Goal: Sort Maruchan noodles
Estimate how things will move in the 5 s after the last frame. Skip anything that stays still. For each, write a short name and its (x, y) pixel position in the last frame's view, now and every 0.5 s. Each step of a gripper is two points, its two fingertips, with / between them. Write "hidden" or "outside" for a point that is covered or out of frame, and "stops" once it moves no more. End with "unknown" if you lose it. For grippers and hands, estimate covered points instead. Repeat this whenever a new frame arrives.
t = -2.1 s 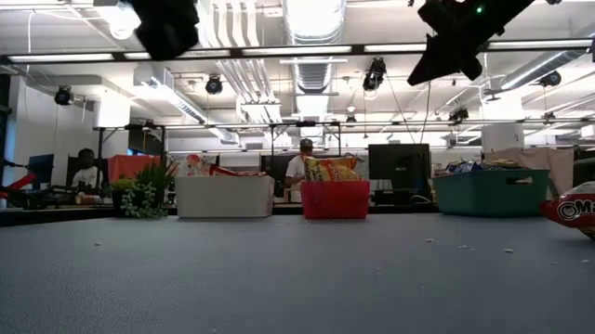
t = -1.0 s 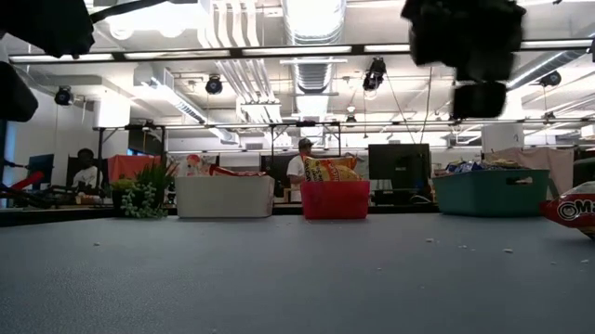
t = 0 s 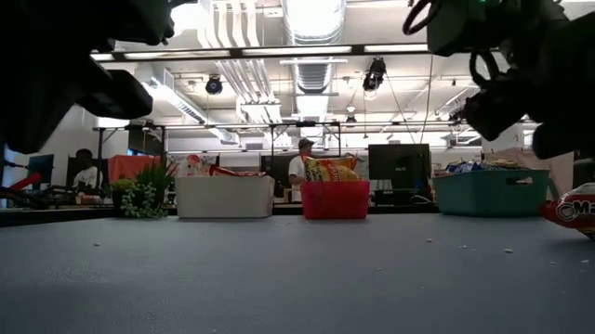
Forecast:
red Maruchan ramen packet: (591, 210) (441, 211) (435, 211) (420, 211) (416, 212) (416, 212) (416, 212) (416, 212) (409, 212) (409, 212) (407, 205)
robot's left gripper: (21, 146)/(21, 146) (113, 157)/(113, 157) (244, 142)/(244, 142) (278, 155)/(278, 155) (289, 156)/(289, 156) (291, 160)/(291, 160) (350, 156)/(350, 156) (367, 180)/(367, 180) (361, 218)/(361, 218) (361, 224)/(361, 224) (361, 224)/(361, 224)
robot's right gripper: outside (435, 126)/(435, 126) (502, 167)/(502, 167) (389, 174)/(389, 174) (425, 146)/(425, 146) (465, 139)/(465, 139) (482, 154)/(488, 163) (465, 181)/(481, 205) (456, 181)/(477, 218) (425, 185)/(443, 228) (410, 177)/(420, 211)

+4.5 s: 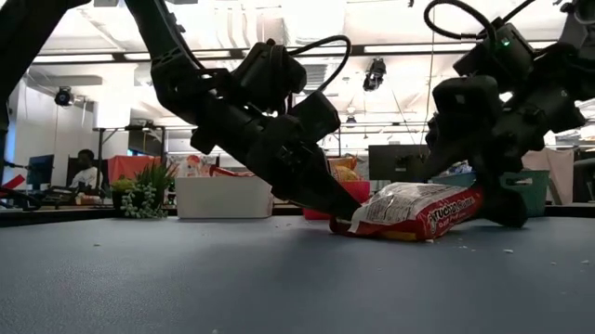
red Maruchan ramen packet: (409, 212) (407, 205) (405, 200) (390, 176) (379, 157) (375, 163) (363, 165) (358, 162) (358, 163) (321, 134) (245, 103)
robot's left gripper: (361, 224)/(361, 224) (361, 224)/(361, 224) (361, 217)/(361, 217) (352, 177)/(352, 177) (343, 146)/(341, 141) (337, 112)/(337, 99) (350, 135)/(356, 118) (352, 147)/(356, 136) (351, 146)/(353, 141) (327, 121)/(328, 118) (250, 81)/(254, 83)
robot's right gripper: (425, 185)/(443, 228) (410, 177)/(420, 211) (413, 185)/(418, 203) (394, 154)/(395, 170) (387, 138)/(387, 153) (393, 146)/(390, 158) (384, 150)/(379, 158) (375, 144)/(370, 148) (379, 140)/(373, 149) (392, 90)/(385, 109) (390, 87)/(384, 105)

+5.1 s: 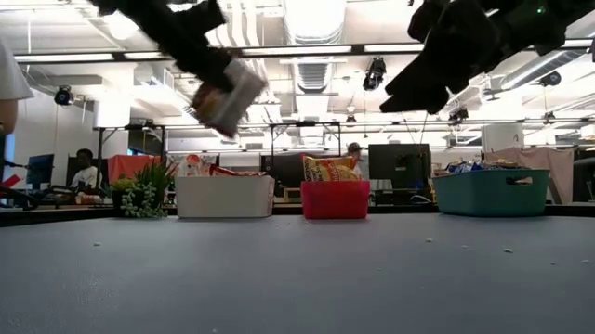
red Maruchan ramen packet: (228, 97) (213, 124) (199, 151) (200, 167) (199, 168) (197, 168) (194, 167) (193, 168) (193, 169) (193, 174) (193, 177)
robot's left gripper: (229, 83)/(234, 86) (192, 117)/(200, 118) (197, 133)/(206, 135) (202, 149)/(210, 151) (200, 149)/(212, 152) (197, 138)/(213, 143) (209, 108)/(222, 107) (189, 132)/(202, 133) (188, 153)/(201, 155) (192, 163)/(202, 165) (200, 159)/(200, 159)
robot's right gripper: (387, 93)/(382, 111) (373, 115)/(370, 129) (371, 109)/(368, 122) (371, 109)/(367, 122) (371, 109)/(367, 122) (371, 109)/(367, 122) (367, 108)/(366, 121) (364, 102)/(363, 115) stops

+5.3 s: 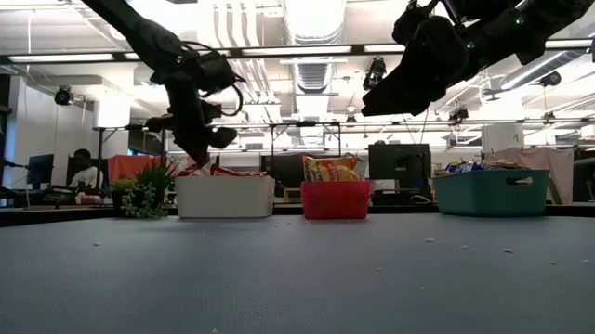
robot's left gripper: (202, 164)/(202, 164) (200, 149)/(201, 149) (220, 106)/(220, 106) (20, 104)/(20, 104) outside (108, 139)/(108, 139) (191, 149)/(191, 149) (187, 207)/(187, 207) (172, 221)/(172, 221) (169, 224)/(169, 224) (167, 227)/(167, 227)
robot's right gripper: (364, 103)/(362, 114) (364, 103)/(362, 114) (364, 103)/(363, 114) (364, 104)/(362, 114) (363, 102)/(361, 111) (356, 88)/(355, 100) (317, 103)/(323, 131) (288, 187)/(306, 210) (260, 180)/(283, 208) (240, 187)/(265, 220) (228, 182)/(248, 215)

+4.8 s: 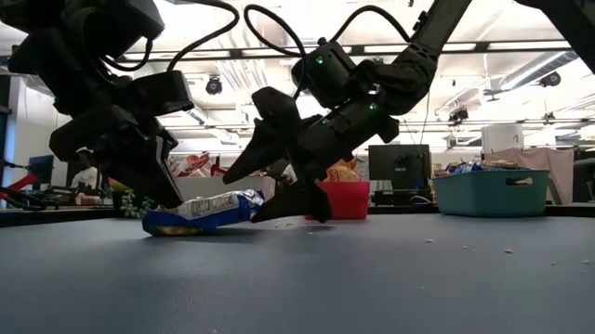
blue Maruchan ramen packet: (204, 213) (204, 212) (204, 212) (202, 211) (204, 213) (207, 217) (211, 211) (210, 209) (212, 206) (215, 204) (219, 201)
robot's left gripper: (167, 227)/(167, 227) (169, 226)/(169, 226) (174, 223)/(174, 223) (177, 216)/(177, 216) (174, 163)/(174, 163) (184, 196)/(184, 196) (177, 224)/(177, 224) (176, 226)/(176, 226) (180, 222)/(180, 222) (187, 215)/(187, 215) (190, 211)/(190, 211)
robot's right gripper: (227, 182)/(250, 218) (231, 186)/(246, 211) (232, 188)/(243, 207) (233, 191)/(241, 204) (255, 176)/(262, 188) (270, 182)/(281, 198) (247, 160)/(269, 197) (219, 170)/(237, 212) (214, 171)/(232, 212) (217, 178)/(229, 205) (219, 183)/(227, 201)

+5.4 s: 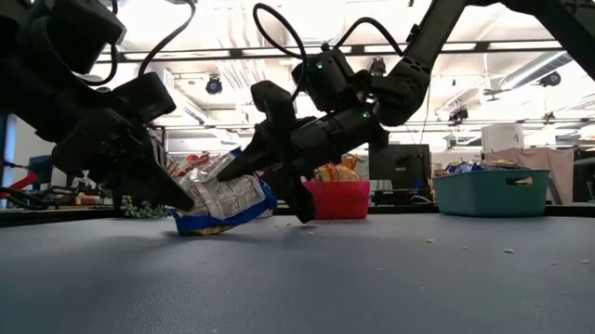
blue Maruchan ramen packet: (221, 196) (223, 194) (266, 127) (363, 86) (421, 115) (456, 149) (454, 161) (454, 161) (454, 161) (460, 161) (464, 161)
robot's left gripper: (191, 206)/(191, 206) (197, 149)/(197, 149) (192, 124)/(192, 124) stops
robot's right gripper: (221, 180)/(227, 195) (225, 180)/(231, 194) (257, 131)/(262, 143) (350, 76)/(355, 78) (423, 114)/(422, 108) (462, 145)/(457, 140) (460, 155)/(454, 150) (461, 155)/(455, 151) (460, 158)/(454, 153) (466, 154)/(461, 150) (470, 155)/(465, 150)

